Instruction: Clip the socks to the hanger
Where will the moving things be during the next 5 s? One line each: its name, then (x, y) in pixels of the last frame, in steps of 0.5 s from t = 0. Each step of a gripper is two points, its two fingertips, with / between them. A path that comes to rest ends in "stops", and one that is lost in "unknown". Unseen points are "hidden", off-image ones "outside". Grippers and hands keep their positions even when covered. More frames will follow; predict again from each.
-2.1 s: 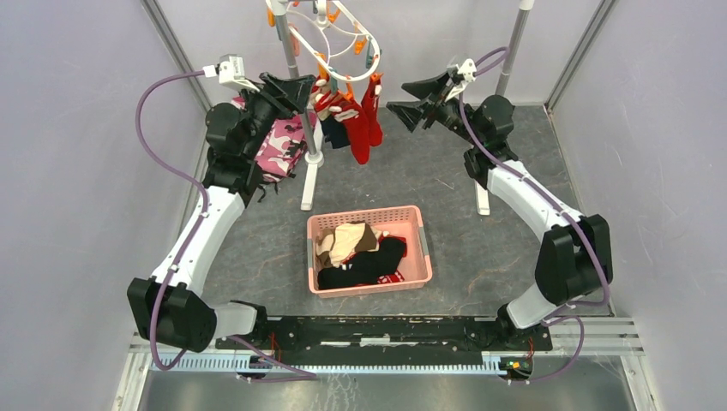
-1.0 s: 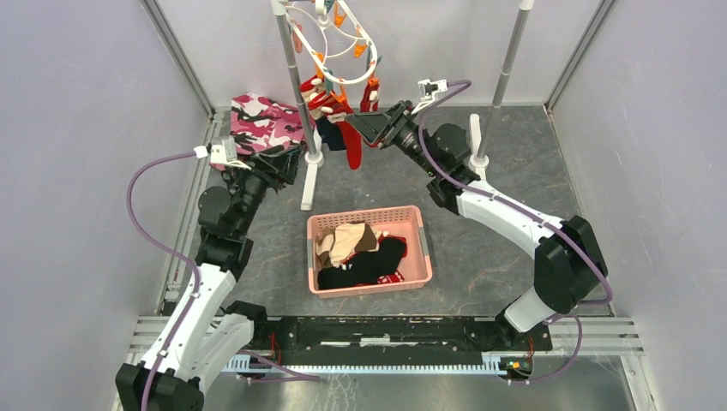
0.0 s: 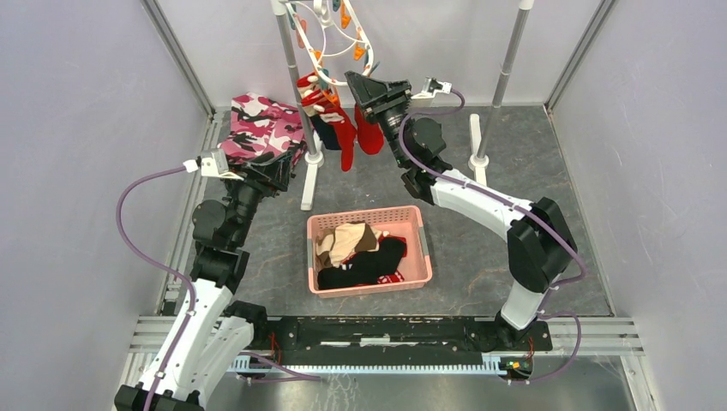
white clip hanger: (331, 41) (331, 41) (331, 41) (340, 40) (362, 37) (372, 36) (371, 36) (374, 36) (378, 37) (382, 38) (385, 39)
red sock: (342, 131) (343, 132) (344, 133) (351, 133) (380, 125) (405, 121) (413, 123) (412, 127) (410, 129) (402, 131) (393, 133)
red sock: (368, 123) (368, 123) (368, 124) (375, 123) (401, 111) (420, 104) (424, 106) (425, 106) (423, 107) (422, 113) (421, 121)
navy sock with red cuff: (326, 123) (327, 123) (327, 124) (334, 125) (362, 118) (384, 116) (392, 122) (391, 125) (388, 125) (382, 123) (376, 123)
navy sock with red cuff: (316, 108) (316, 109) (317, 110) (325, 109) (352, 103) (373, 103) (379, 110) (378, 112) (376, 115) (372, 113) (367, 110)
robot's left gripper: (272, 151)/(289, 150) (271, 152)/(288, 151) (271, 152)/(288, 151) (271, 153)/(288, 152) (273, 153)/(290, 152) (288, 130)/(306, 130) (298, 90)/(317, 91) (301, 81)/(319, 81) (318, 70)/(334, 74) (331, 59)/(344, 64) (342, 67)/(353, 73)
robot's right gripper: (349, 73)/(350, 80) (344, 83)/(346, 90) (341, 81)/(344, 89) (350, 77)/(351, 79) (391, 66)/(391, 67) (411, 70)/(411, 73) (425, 70)/(425, 78) (435, 80)/(438, 86) (436, 90)/(442, 88) (430, 101)/(436, 93) (399, 117)/(412, 104)

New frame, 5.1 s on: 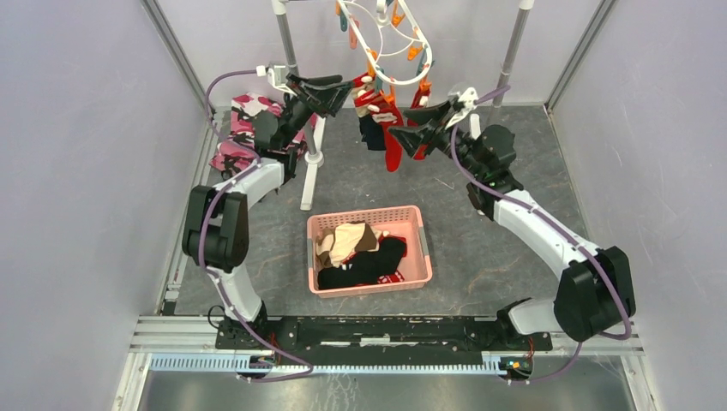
red sock: (391, 134) (385, 135) (380, 133) (381, 134) (398, 131) (442, 110) (444, 95) (447, 80) (448, 72) stops
red sock: (420, 123) (410, 123) (405, 123) (408, 122) (420, 116) (450, 94) (444, 85) (438, 76) (435, 72) stops
navy sock with red cuff: (374, 123) (369, 125) (365, 123) (367, 123) (378, 123) (397, 132) (403, 124) (409, 117) stops
navy sock with red cuff: (366, 109) (361, 107) (358, 104) (360, 107) (366, 108) (381, 119) (386, 117) (390, 115) stops
robot's left gripper: (342, 75)/(352, 81) (315, 94)/(330, 103) (297, 124)/(314, 133) (295, 135)/(312, 143) (297, 137)/(314, 145) (299, 138)/(316, 146) (301, 139)/(318, 147) (298, 86)/(316, 86) (304, 58)/(307, 43) (304, 41)/(306, 30) (309, 31)/(309, 25)
robot's right gripper: (390, 127)/(405, 111) (390, 141)/(409, 126) (380, 143)/(395, 134) (382, 136)/(389, 134) (407, 132)/(407, 132) (454, 104)/(454, 104) (464, 63)/(464, 63) stops

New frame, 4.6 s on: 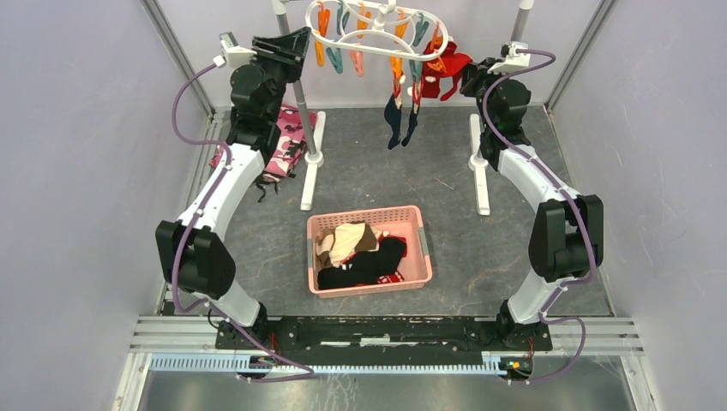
white clip hanger: (376, 33) (375, 31) (379, 32) (385, 39) (390, 43) (397, 44) (403, 45) (401, 47) (396, 48) stops
red sock: (450, 72) (450, 72) (451, 79) (459, 93) (428, 75) (419, 64) (410, 61) (396, 71) (400, 78) (406, 78) (404, 84)
red sock: (435, 70) (433, 71) (433, 69) (441, 67) (413, 72) (410, 69) (410, 61) (404, 67) (411, 75) (421, 76) (425, 79)
navy sock with red cuff: (411, 114) (410, 116) (415, 109) (423, 111) (429, 103) (431, 97) (434, 88) (431, 90) (430, 97) (431, 100) (429, 106)
navy sock with red cuff: (393, 116) (393, 117) (399, 110) (411, 114) (420, 107) (423, 104) (426, 95) (425, 93) (424, 101) (423, 105) (420, 111)
robot's left gripper: (306, 38)/(307, 29) (309, 30)/(310, 25) (316, 34)/(317, 33) (330, 48)/(330, 47) (349, 58)/(349, 57) (368, 64)/(368, 64) (399, 80)/(399, 79) (416, 87)/(418, 83) (414, 115)/(421, 111) (374, 158)/(392, 172) (346, 186)/(371, 199)
robot's right gripper: (466, 61)/(466, 61) (466, 61)/(466, 61) (463, 71)/(467, 71) (464, 75)/(479, 74) (459, 86)/(480, 83) (461, 92)/(483, 89) (456, 99)/(476, 92) (452, 103)/(472, 96) (448, 105)/(467, 96) (438, 112)/(455, 101) (416, 113)/(428, 104)

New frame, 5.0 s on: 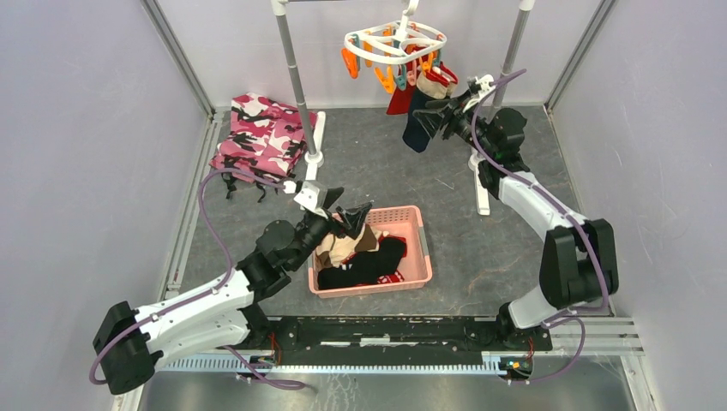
red sock: (425, 79) (430, 78) (434, 87) (422, 75) (409, 73) (404, 72) (408, 73) (417, 75) (422, 77) (427, 80) (432, 83)
beige and brown sock: (342, 243) (342, 243) (342, 243) (343, 243) (346, 243) (349, 242) (354, 238) (358, 226) (353, 199) (343, 175) (338, 154)
robot's left gripper: (344, 188)/(369, 201) (332, 197)/(358, 210) (331, 201)/(357, 214) (343, 221)/(364, 232) (354, 228)/(368, 234) (356, 235)/(356, 235) (364, 227)/(364, 227) (371, 203)/(371, 203) (359, 178)/(359, 178) (332, 141)/(332, 141) (328, 120)/(328, 120)
robot's right gripper: (416, 111)/(427, 103) (417, 102)/(428, 95) (418, 100)/(431, 93) (415, 105)/(427, 98) (416, 115)/(429, 107) (417, 122)/(428, 113) (415, 127)/(427, 118) (391, 151)/(400, 133) (379, 174)/(385, 151) (373, 189)/(379, 166) (359, 194)/(366, 175)

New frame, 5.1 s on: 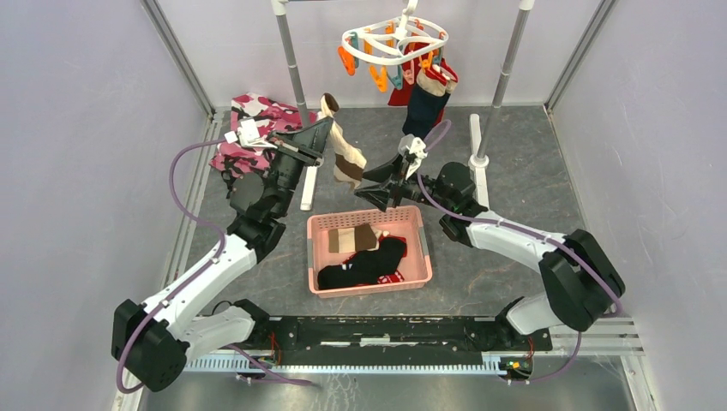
red sock: (433, 84) (436, 86) (438, 90) (440, 89) (440, 91) (441, 92) stops
beige and brown sock: (344, 146) (343, 150) (350, 153) (353, 170) (386, 177) (376, 168) (378, 170) (372, 171) (362, 181) (366, 186) (370, 188)
robot's left gripper: (329, 117)/(329, 117) (329, 116)/(329, 115) (316, 128)/(326, 123) (313, 158)/(334, 158) (325, 186)/(345, 202) (331, 169)/(354, 192) (353, 159)/(362, 171) (354, 166)/(354, 166) (345, 167)/(345, 167) (359, 174)/(359, 174) (363, 177)/(363, 177)
robot's right gripper: (355, 191)/(362, 175) (355, 182)/(355, 182) (362, 178)/(362, 178) (368, 171)/(368, 171) (381, 152)/(381, 152) (382, 150)/(382, 150) (380, 150)/(380, 150) (379, 152)/(379, 151) (380, 169)/(388, 150) (375, 195)/(382, 157) (367, 186)/(369, 158)

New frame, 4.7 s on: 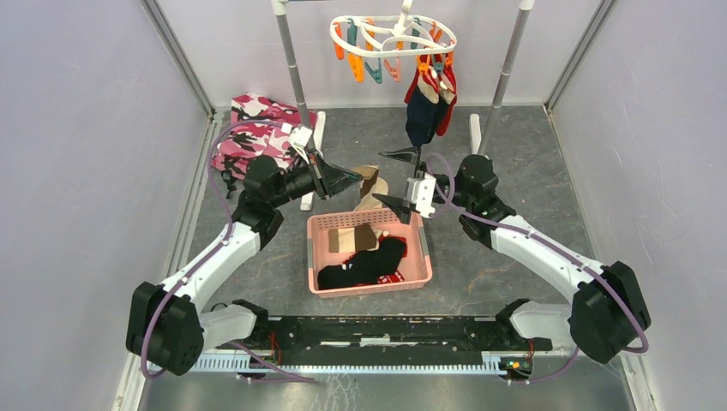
beige and brown sock: (370, 187) (370, 188) (369, 188) (368, 185) (369, 184) (370, 184) (370, 184) (373, 181) (378, 176) (385, 170) (396, 164)
robot's left gripper: (361, 176)/(361, 176) (363, 177)/(363, 177) (363, 177)/(363, 177) (358, 173)/(363, 178) (331, 166)/(348, 188) (350, 153)/(361, 173) (361, 158)/(361, 158) (359, 157)/(359, 157) (359, 157)/(359, 157) (364, 158)/(368, 168) (353, 128)/(367, 147)
robot's right gripper: (373, 194)/(378, 155) (365, 178)/(366, 161) (368, 181)/(368, 168) (369, 170)/(369, 170) (377, 153)/(377, 153) (375, 158)/(375, 158) (375, 159)/(376, 154) (374, 155)/(375, 150) (378, 146)/(378, 146) (389, 141)/(389, 141) (403, 132)/(403, 132)

